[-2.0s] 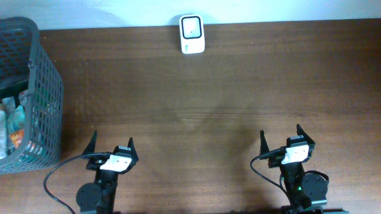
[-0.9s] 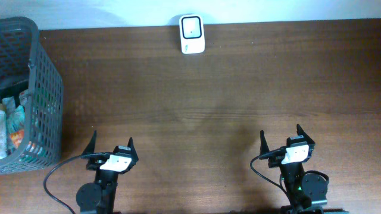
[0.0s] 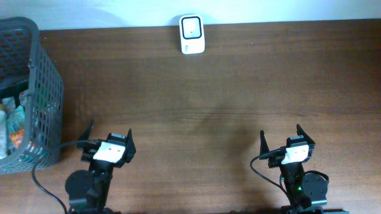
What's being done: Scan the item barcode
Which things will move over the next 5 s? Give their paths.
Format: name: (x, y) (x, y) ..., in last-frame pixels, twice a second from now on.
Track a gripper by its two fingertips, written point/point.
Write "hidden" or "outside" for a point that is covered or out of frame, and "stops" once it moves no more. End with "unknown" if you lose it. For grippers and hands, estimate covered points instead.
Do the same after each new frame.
robot's left gripper: (94, 121)/(128, 130) (95, 113)/(130, 125) (96, 109)/(131, 122) (105, 95)/(136, 112) (126, 104)/(152, 125) (107, 100)/(137, 108) (97, 88)/(130, 91) outside (10, 142)/(25, 127) (17, 143)/(30, 132) (19, 135)/(19, 135)

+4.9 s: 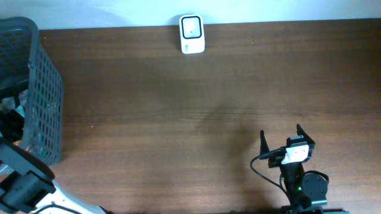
small orange tissue pack: (17, 138) (5, 127) hidden (158, 110) (162, 111) stops
robot's left gripper: (23, 138)/(23, 138) outside (85, 65)/(85, 65) (164, 100)/(164, 100) (156, 98)/(172, 97) (13, 70)/(34, 55) outside/(6, 113) (7, 131)/(22, 119) (20, 134)/(31, 128) (9, 116)/(9, 116) outside/(1, 96)

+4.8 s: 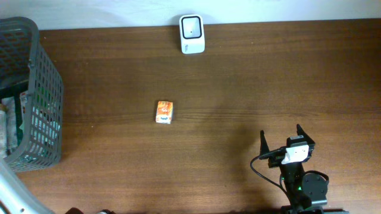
teal wipes packet: hidden hidden hidden hidden (62, 70) (158, 77) (199, 106) (198, 120) stops
robot's left gripper: outside (24, 128)/(40, 110) (44, 135)/(50, 128) (7, 111)/(13, 105) (53, 63)/(61, 60) (165, 83)/(172, 84) (197, 109)/(202, 111) (194, 120)/(212, 124) (176, 64)/(199, 67) (28, 41)/(60, 28) outside/(9, 47)

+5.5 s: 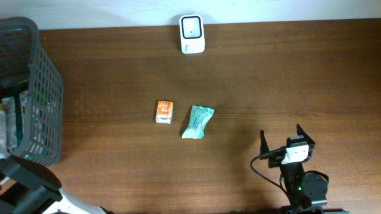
white tube with gold cap: (2, 131) hidden hidden hidden hidden (120, 74) (147, 100) (154, 107) stops
robot's left gripper: outside/(5, 89) outside/(12, 127) outside/(14, 141) (3, 142)/(3, 142) outside (77, 64)/(77, 64) (151, 112)/(156, 111) (43, 45)/(79, 29) outside/(21, 72) (25, 106)/(47, 87) (34, 106)/(48, 94)

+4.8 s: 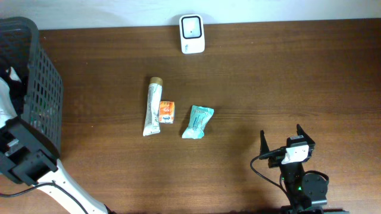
jar with green lid: hidden (18, 89) (95, 47) (209, 84) (219, 99) stops
flat green and white package: (17, 118) (17, 118) (17, 118) (17, 118) (17, 118) (17, 118) (17, 118) hidden hidden hidden (17, 104)
robot's left gripper: (32, 108)/(49, 93) (15, 90)/(30, 77) (85, 38)/(107, 33) (204, 70)/(221, 75) (216, 90)/(231, 96) (186, 42)/(217, 53) outside/(34, 25) outside/(21, 80) (23, 121)/(46, 109) (15, 134)/(31, 126) (27, 122)/(27, 122)

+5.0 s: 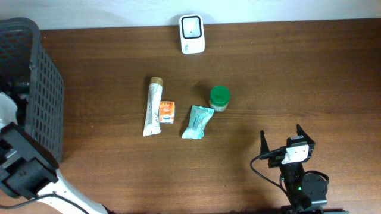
small orange tissue pack: (167, 112) (167, 112) (167, 112) (167, 112) (172, 115) (178, 117) (182, 119) stops
white tube with gold cap: (154, 107) (154, 107) (154, 107) (154, 107) (161, 108) (169, 108) (176, 109) stops
flat green and white package: (17, 104) (15, 83) (130, 71) (129, 96) (136, 97) (143, 98) (149, 99) stops
robot's left gripper: (27, 122)/(27, 122) outside (131, 70)/(131, 70) (131, 91)/(131, 91) (158, 99)/(163, 98) (137, 63)/(157, 58) (48, 76)/(74, 64) (34, 81)/(59, 70) (97, 48)/(122, 45) (98, 47)/(123, 45) (103, 51)/(130, 49)

